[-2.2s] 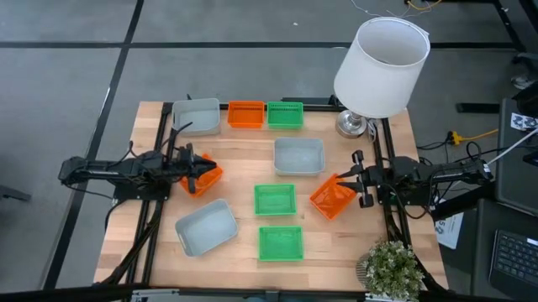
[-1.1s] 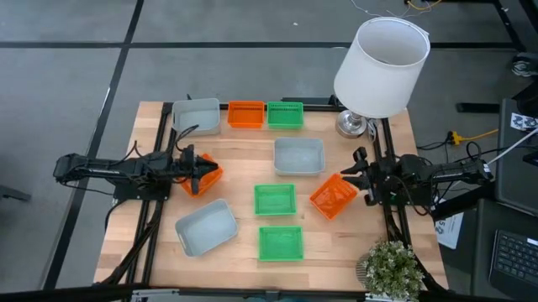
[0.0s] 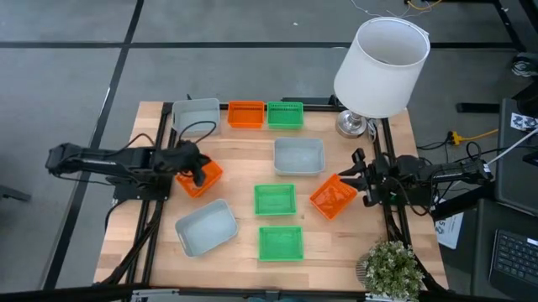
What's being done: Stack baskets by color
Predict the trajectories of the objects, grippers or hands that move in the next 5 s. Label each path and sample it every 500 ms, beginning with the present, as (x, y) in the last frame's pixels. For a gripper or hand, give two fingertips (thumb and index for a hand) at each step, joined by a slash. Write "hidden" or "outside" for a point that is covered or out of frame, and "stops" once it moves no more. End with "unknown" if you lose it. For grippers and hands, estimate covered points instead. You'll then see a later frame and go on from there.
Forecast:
orange plastic basket: (199, 176) (199, 176) (199, 175) (199, 175) (198, 174) (215, 149) (231, 124) (247, 99) (246, 105) stops
robot's left gripper: (211, 158)/(212, 160) (215, 155)/(216, 156) (191, 161)/(194, 164) (192, 162)/(197, 167) (190, 166)/(195, 170) (217, 153)/(217, 153) (257, 96)/(257, 96) (247, 89)/(247, 89) (245, 97)/(245, 97) stops

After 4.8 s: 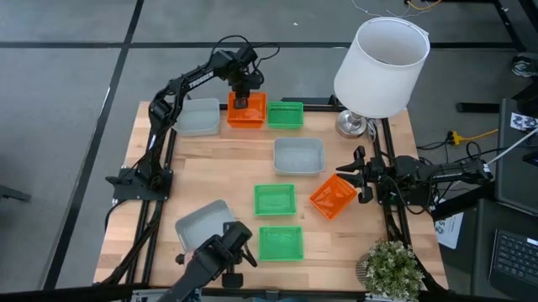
human hand: (208, 260)/(195, 251) (206, 260)/(193, 251) (207, 261)/(195, 252) (209, 260)/(194, 248) (211, 260)/(194, 245) (214, 261)/(199, 247) (217, 261)/(204, 249) (221, 262)/(209, 249) (224, 261)/(215, 249) stops
robot's left gripper: (249, 97)/(249, 97) (244, 97)/(244, 97) (247, 98)/(247, 98) (248, 97)/(248, 98) (248, 95)/(248, 99) (246, 94)/(247, 98) (240, 84)/(241, 88) (238, 87)/(239, 90) (244, 87)/(245, 89) stops

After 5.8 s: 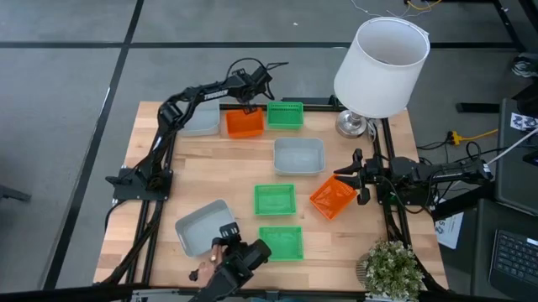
gray plastic basket: (206, 227) (206, 227) (206, 227) (206, 227) (206, 227) (206, 227) (206, 227) (206, 227) (206, 227) (206, 227) (200, 211)
human hand: (227, 257)/(217, 245) (231, 282)/(220, 272) (226, 300)/(212, 295) (225, 299)/(211, 291) (224, 298)/(211, 289) outside outside outside outside outside outside
robot's left gripper: (244, 89)/(245, 91) (247, 92)/(248, 94) (244, 136)/(245, 138) (241, 130)/(241, 132) (242, 129)/(243, 131) (233, 140)/(233, 143) (212, 164)/(212, 166) (203, 199)/(204, 202) (207, 204)/(209, 208) stops

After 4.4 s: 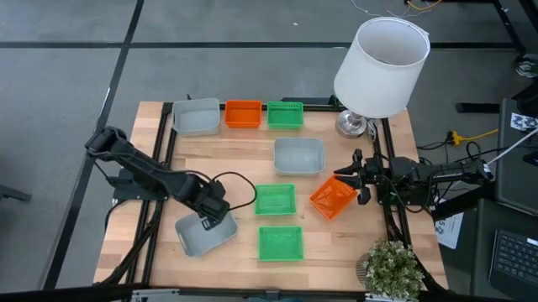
gray plastic basket: (206, 227) (202, 216) (199, 172) (202, 112) (192, 107) (193, 108) (195, 111) (196, 112) stops
human hand: outside outside outside (164, 291)/(149, 283) (155, 266)/(140, 257) (161, 253)/(149, 244) (167, 250)/(153, 240) (165, 248)/(143, 236) (166, 249)/(146, 239) (173, 261)/(160, 250) (175, 298)/(160, 294)
robot's left gripper: (208, 204)/(210, 208) (209, 210)/(209, 210) (216, 149)/(216, 149) (208, 90)/(208, 90) (201, 92)/(201, 92) (201, 95)/(201, 95) (201, 99)/(201, 99) (202, 99)/(202, 99) (200, 96)/(200, 100) (193, 88)/(193, 92) (204, 97)/(207, 101)

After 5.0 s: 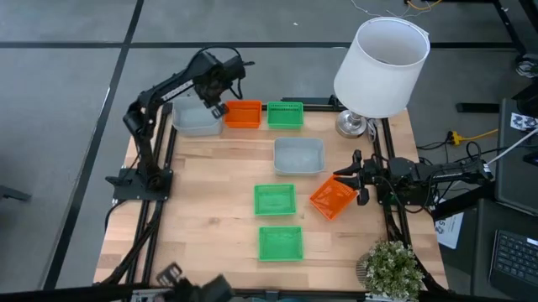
gray plastic basket: (298, 156) (298, 156) (298, 156) (298, 156) (298, 156) (291, 157) (258, 163) (248, 164) (239, 166) stops
robot's left gripper: (204, 97)/(207, 101) (214, 122)/(217, 126) (215, 147)/(216, 153) (205, 153)/(207, 159) (215, 167)/(217, 172) (218, 165)/(219, 170) (215, 161)/(216, 166) (217, 160)/(219, 164) (225, 152)/(228, 155) (225, 153)/(228, 155) (226, 158)/(226, 158)
robot's right gripper: (334, 178)/(333, 174) (334, 178)/(334, 174) (349, 188)/(345, 184) (338, 190)/(335, 184) (306, 183)/(306, 179) (290, 157)/(292, 153) (249, 167)/(249, 163) (309, 153)/(311, 148) (346, 150)/(348, 146) (355, 163)/(357, 160) (352, 166)/(355, 162)

